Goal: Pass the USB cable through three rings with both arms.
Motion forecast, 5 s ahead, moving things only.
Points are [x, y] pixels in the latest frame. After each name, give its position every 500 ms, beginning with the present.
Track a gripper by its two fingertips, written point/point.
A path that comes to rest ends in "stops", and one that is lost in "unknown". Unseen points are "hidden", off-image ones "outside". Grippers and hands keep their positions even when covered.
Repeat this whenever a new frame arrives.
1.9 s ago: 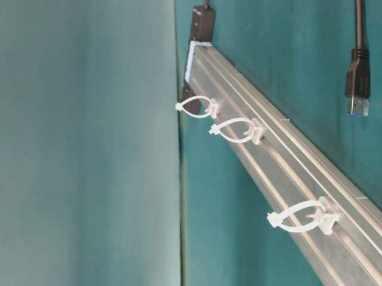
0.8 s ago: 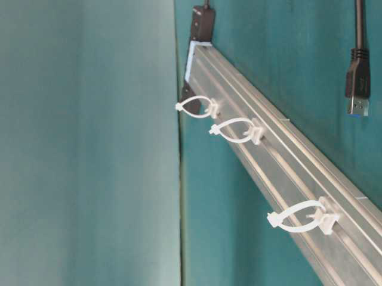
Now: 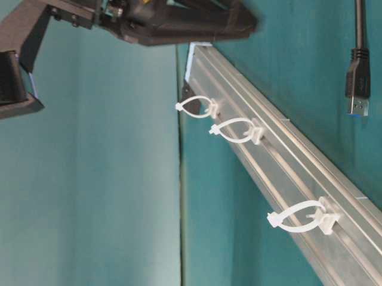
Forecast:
black USB cable: [358, 66] [358, 66] [358, 66] [358, 66] [359, 66] [364, 66] [368, 65] [257, 59] [135, 48] [91, 37] [85, 31]
right gripper: [257, 23]/[249, 31] [316, 21]/[283, 39] [375, 17]/[321, 43] [381, 18]/[332, 42] [381, 21]/[347, 41] [381, 21]/[370, 33] [380, 23]/[374, 28] [272, 16]/[266, 22] [142, 7]/[138, 14] [97, 5]/[94, 11] [89, 4]/[88, 11]

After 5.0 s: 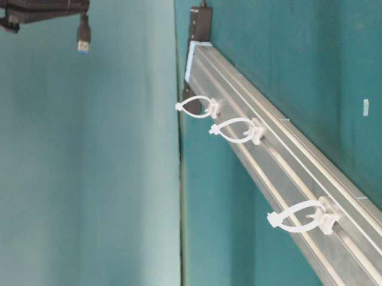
black USB cable: [84, 30] [115, 47] [137, 55] [160, 58] [167, 65] [174, 71] [179, 78] [182, 84] [187, 90] [188, 92] [188, 94]
right gripper: [89, 4]/[87, 10] [119, 35]/[117, 42] [142, 49]/[140, 55] [164, 53]/[162, 59] [172, 64]/[171, 69] [179, 70]/[177, 76] [184, 77]/[182, 83] [188, 86]/[185, 91] [193, 90]/[190, 96] [194, 91]/[191, 98] [195, 94]/[192, 101]
left gripper: outside outside outside outside outside outside outside outside outside [91, 184]/[102, 200] [145, 155]/[149, 174]

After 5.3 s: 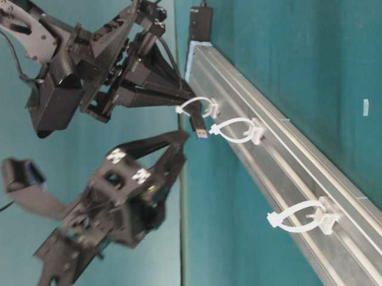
black USB cable: [188, 97] [188, 97] [189, 98] [189, 98] [189, 98] [189, 100] [189, 106] [189, 110] stops
right gripper: [196, 97]/[192, 103] [196, 98]/[193, 104] [197, 98]/[193, 104] [197, 98]/[193, 104] [197, 98]/[193, 104] [198, 97]/[190, 107] [201, 94]/[182, 114] [204, 95]/[178, 120] [204, 110]/[187, 125] [204, 125]/[196, 129] [206, 122]/[200, 127]
left gripper: [186, 133]/[184, 155] [201, 119]/[196, 144] [208, 115]/[203, 138] [208, 115]/[204, 133] [206, 117]/[204, 130] [206, 124]/[205, 133] [209, 138]/[207, 146] [210, 148]/[209, 157] [209, 147]/[208, 156] [208, 147]/[207, 155] [203, 149]/[201, 160]

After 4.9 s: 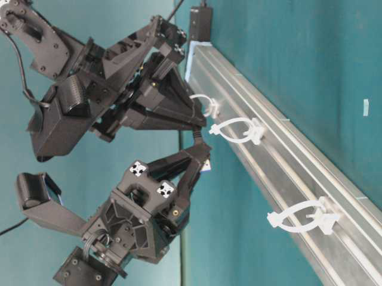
black USB cable: [190, 111] [193, 110] [195, 103] [196, 94] [201, 92] [213, 100] [217, 104] [218, 106] [218, 112] [217, 115] [215, 117]
right gripper: [206, 123]/[200, 128] [207, 119]/[201, 125] [211, 110]/[205, 115] [214, 98]/[209, 104] [219, 95]/[213, 100] [230, 101]/[224, 107] [235, 105]/[229, 111] [237, 110]/[230, 116] [239, 117]/[231, 123] [238, 122]/[230, 128] [236, 126]/[227, 133]
left gripper: [209, 146]/[207, 155] [181, 161]/[181, 176] outside outside outside outside outside outside outside outside [153, 235]/[172, 245]

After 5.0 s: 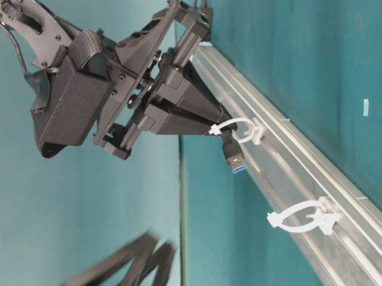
black USB cable: [215, 117] [215, 118] [215, 119] [216, 120] [217, 120] [217, 120] [217, 120] [226, 126] [225, 132] [225, 137] [225, 142]
right gripper: [236, 126]/[227, 133] [236, 127]/[227, 134] [236, 130]/[226, 136] [236, 130]/[227, 136] [236, 129]/[227, 136] [236, 129]/[227, 136] [251, 112]/[214, 152] [242, 105]/[203, 141] [247, 120]/[211, 150] [251, 134]/[219, 158] [253, 146]/[227, 164]
left gripper: [153, 235]/[172, 245] [207, 170]/[216, 189] [237, 148]/[243, 164] [245, 146]/[248, 159] [253, 144]/[252, 155] [253, 144]/[252, 155] [253, 143]/[252, 155] [267, 155]/[265, 165] [262, 163]/[261, 173] [257, 171]/[257, 181] [254, 178]/[255, 187]

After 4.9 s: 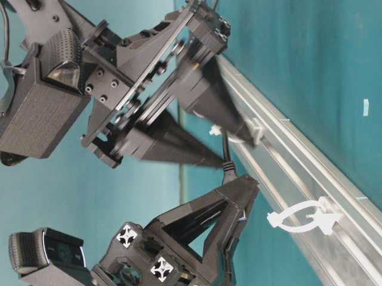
black USB cable: [224, 142] [227, 142] [229, 143] [228, 138] [241, 136] [250, 140] [252, 145] [253, 149] [253, 154] [256, 158] [261, 166]
right gripper: [254, 145]/[226, 165] [251, 148]/[233, 161] [247, 151]/[240, 158] [248, 147]/[240, 154] [264, 145]/[256, 152] [275, 151]/[266, 158] [276, 158]/[266, 165] [275, 163]/[265, 171] [274, 170]/[264, 177] [277, 175]/[266, 183] [283, 182]/[272, 190]
left gripper: [254, 178]/[254, 187] [254, 179]/[256, 189] [254, 180]/[257, 191] [213, 199]/[228, 215] outside outside outside outside outside outside outside

